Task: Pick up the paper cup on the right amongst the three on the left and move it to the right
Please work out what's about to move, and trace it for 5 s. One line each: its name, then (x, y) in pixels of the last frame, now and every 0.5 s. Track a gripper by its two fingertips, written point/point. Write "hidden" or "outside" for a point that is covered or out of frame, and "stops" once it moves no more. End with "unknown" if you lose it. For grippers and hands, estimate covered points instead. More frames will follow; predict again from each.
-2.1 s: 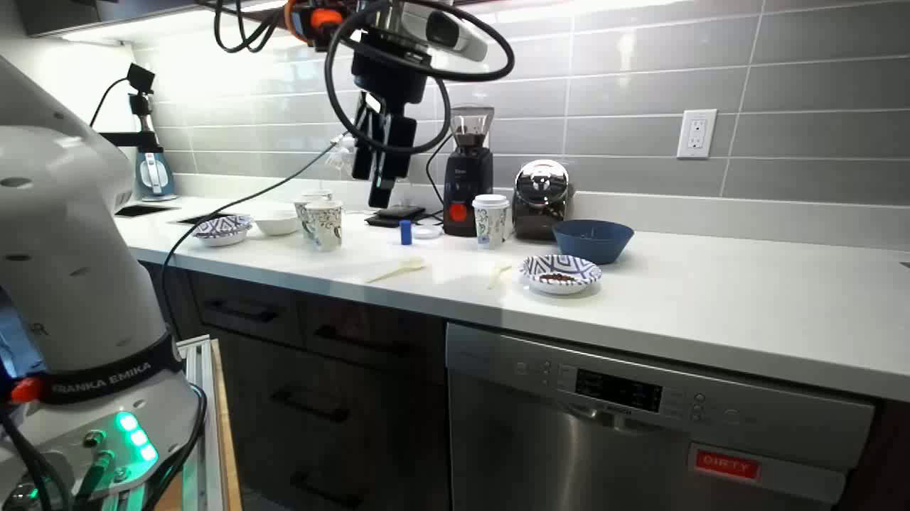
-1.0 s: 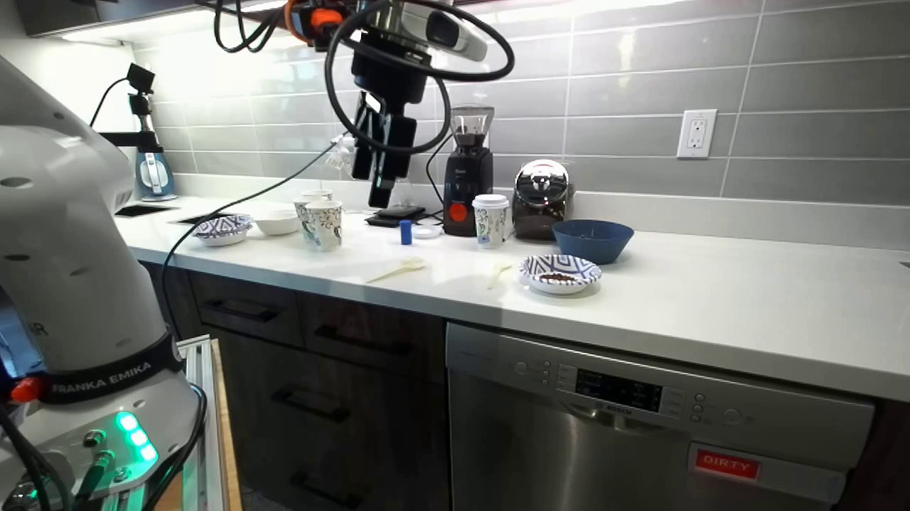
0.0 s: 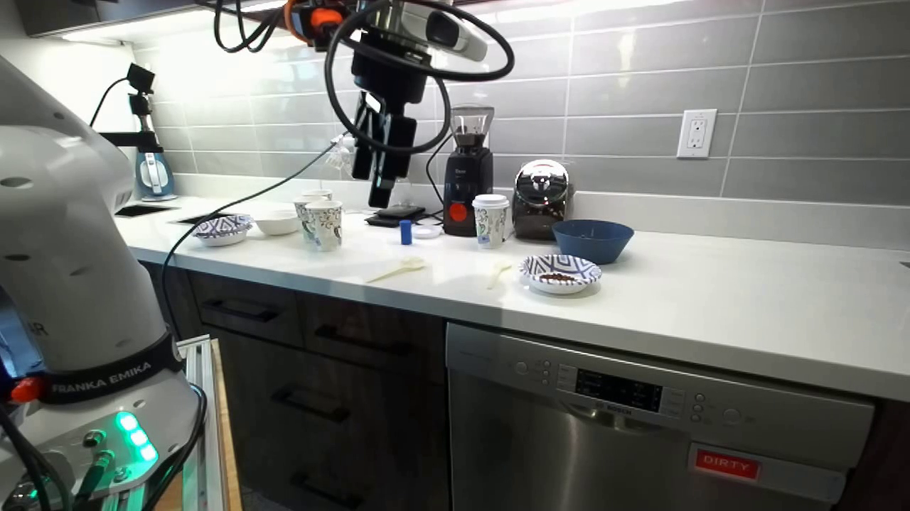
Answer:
gripper: (378, 205)/(362, 181) (378, 205)/(362, 181) (379, 203)/(363, 180) (366, 174)/(342, 166) (354, 159)/(335, 158) (381, 160)/(357, 160) (381, 159)/(356, 159) (377, 173)/(352, 172) (364, 203)/(338, 200) (360, 203)/(335, 198) (359, 209)/(337, 204)

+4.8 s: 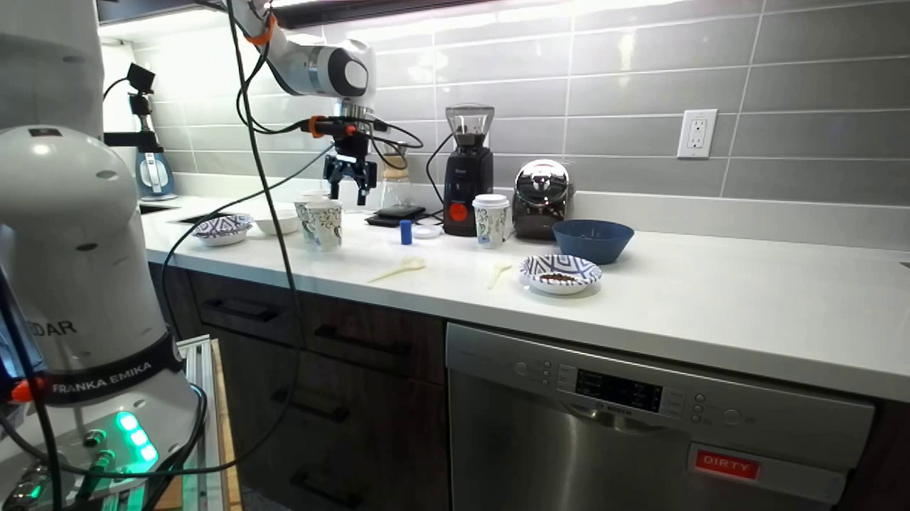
patterned paper cup: (326, 226) (330, 220) (334, 215) (348, 201) (400, 186) (420, 195) (431, 206) (441, 216) (446, 223) stops
gripper: (361, 205)/(336, 200) (353, 217)/(339, 213) (346, 215)/(345, 214) (360, 189)/(359, 189) (406, 175)/(405, 175) (424, 186)/(423, 186) (436, 204)/(436, 203) (447, 212)/(447, 211) (450, 217)/(449, 215) (440, 202)/(433, 194) (407, 177)/(396, 174)

